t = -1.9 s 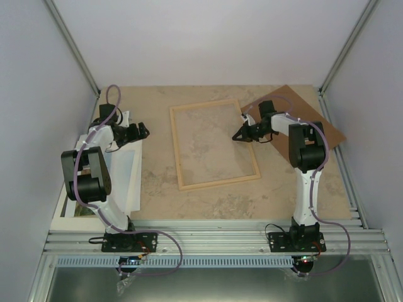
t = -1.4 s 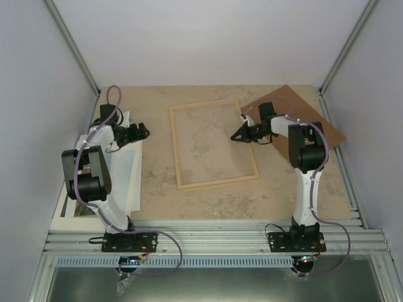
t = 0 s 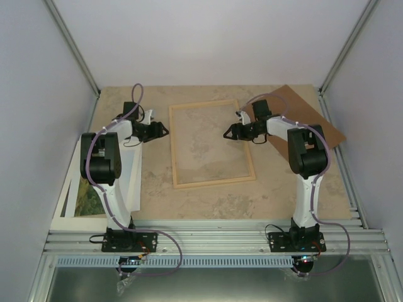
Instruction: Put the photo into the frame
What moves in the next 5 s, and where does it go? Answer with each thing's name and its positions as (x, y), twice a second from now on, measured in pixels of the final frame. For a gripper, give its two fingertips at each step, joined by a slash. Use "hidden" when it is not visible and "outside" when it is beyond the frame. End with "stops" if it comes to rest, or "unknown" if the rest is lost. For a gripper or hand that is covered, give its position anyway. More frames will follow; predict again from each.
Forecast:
clear glazing sheet: (207, 140) (208, 140) (208, 142) (208, 142) (208, 142) (205, 145) stops
brown backing board: (293, 125) (293, 125) (293, 125) (293, 125) (293, 125) (293, 125) (293, 125) (293, 125) (293, 129) (292, 139) (292, 146)
robot's left gripper: (158, 136)/(168, 133) (156, 135)/(168, 131) (153, 134)/(167, 130) (154, 133)/(166, 130) (155, 134)/(167, 131) (160, 135)/(168, 133) (162, 141)/(169, 139) (154, 123)/(167, 123) (169, 123)/(182, 127) (201, 125)/(213, 133) (194, 129)/(208, 137)
robot's right gripper: (224, 136)/(233, 137) (225, 133)/(240, 133) (230, 126)/(246, 125) (239, 120)/(249, 119) (237, 117)/(246, 116) (234, 128)/(241, 129) (234, 136)/(241, 137) (266, 116)/(279, 115) (272, 131)/(285, 128) (272, 147)/(285, 142) (269, 153)/(281, 150)

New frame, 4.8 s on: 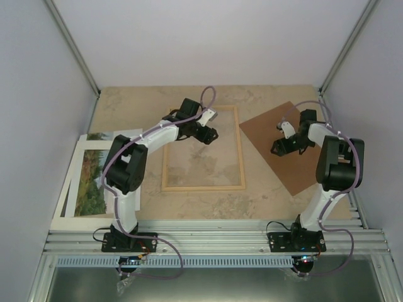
robot's left gripper: (205, 128)/(217, 136) (138, 136)/(154, 138) (125, 144)/(141, 146) (130, 157)/(143, 158) (134, 158)/(142, 159) (137, 157)/(141, 157) (136, 149)/(139, 149) (130, 145)/(142, 146) (135, 141)/(147, 144) (134, 142)/(141, 146) (139, 145)/(139, 145)
robot's right gripper: (271, 152)/(284, 147) (253, 138)/(263, 134) (243, 136)/(252, 132) stops

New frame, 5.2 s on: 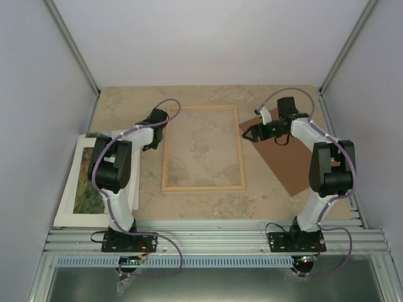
white mat border: (100, 180) (113, 168) (131, 152) (144, 144) (153, 142) (154, 138) (166, 135) (210, 126) (227, 127) (203, 150) (202, 146)
robot's left gripper: (141, 140)/(141, 140) (149, 126)/(149, 126) (176, 121)/(176, 121) (192, 131)/(192, 131) (197, 131)/(197, 131) (193, 125)/(199, 136) (189, 127)/(189, 127) (208, 93)/(208, 93) (229, 78)/(229, 78) (177, 116)/(177, 116) (174, 114)/(174, 114)
robot's right gripper: (243, 136)/(253, 132) (243, 135)/(253, 131) (242, 131)/(250, 116) (223, 137)/(222, 113) (208, 139)/(206, 129) (208, 132)/(208, 132) (211, 130)/(211, 127) (284, 85)/(303, 68) (317, 81)/(341, 76) (299, 101)/(317, 98) (283, 107)/(298, 104)

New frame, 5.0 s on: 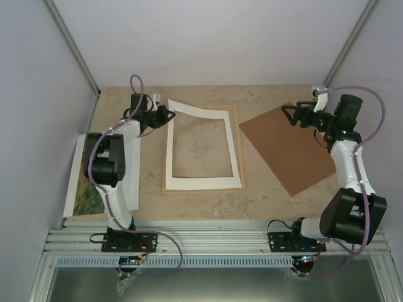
robot's left gripper: (174, 114)/(174, 114) (176, 113)/(176, 113) (180, 112)/(180, 112) (179, 110)/(179, 110) (183, 115)/(183, 115) (171, 120)/(187, 116) (155, 115)/(175, 117) (132, 121)/(153, 122) (104, 154)/(125, 151) (99, 181)/(118, 180) (114, 174)/(130, 175)
robot's right gripper: (283, 107)/(297, 104) (279, 108)/(293, 104) (278, 108)/(291, 104) (277, 108)/(291, 104) (277, 108)/(291, 104) (276, 109)/(289, 105) (262, 116)/(275, 108) (253, 124)/(265, 114) (227, 124)/(236, 115) (193, 143)/(200, 136) (166, 160)/(175, 158)

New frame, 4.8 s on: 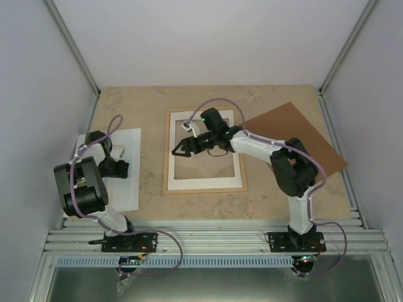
landscape photo: (105, 171) (108, 171) (108, 171) (108, 171) (118, 154) (160, 117) (182, 119) (206, 105) (214, 99) (216, 100) (222, 100)
robot's left gripper: (111, 175)/(127, 176) (109, 173)/(125, 171) (104, 177)/(118, 175) (104, 177)/(117, 175) (105, 174)/(121, 171) (87, 116)/(110, 113) (111, 93)/(132, 91) (141, 93)/(160, 104) (176, 92)/(188, 118) (189, 98)/(192, 106) (189, 102)/(189, 102)
robot's right gripper: (173, 153)/(182, 150) (149, 166)/(158, 166) (138, 186)/(149, 188) (134, 188)/(143, 191) (138, 181)/(138, 181) (156, 124)/(157, 124) (192, 119)/(192, 119) (225, 96)/(225, 95) (227, 86)/(227, 86) (227, 90)/(227, 89) (231, 89)/(232, 86)

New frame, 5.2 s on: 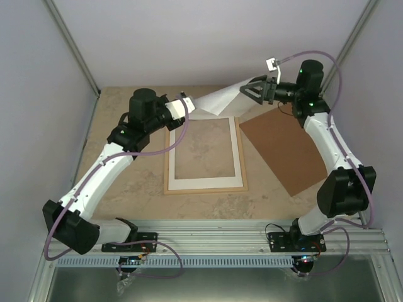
landscape photo: (225, 101) (227, 109) (223, 121) (221, 115) (218, 110) (221, 113) (194, 123) (183, 140) (201, 144) (204, 145) (204, 147)
robot's left gripper: (189, 102)/(189, 102) (190, 101)/(190, 101) (190, 105)/(190, 105) (188, 100)/(188, 100) (189, 101)/(189, 101) (177, 84)/(191, 100) (93, 71)/(123, 70) (79, 82)/(108, 76) (102, 92)/(127, 91) (113, 100)/(136, 100) (114, 104)/(137, 104)
robot's right gripper: (241, 89)/(244, 84) (257, 107)/(270, 76) (237, 116)/(243, 92) (236, 119)/(244, 90) (234, 113)/(237, 100) (235, 111)/(235, 110) (224, 125)/(224, 125) (211, 128)/(211, 128) (222, 126)/(223, 126) (226, 127)/(227, 127) (226, 129)/(226, 129)

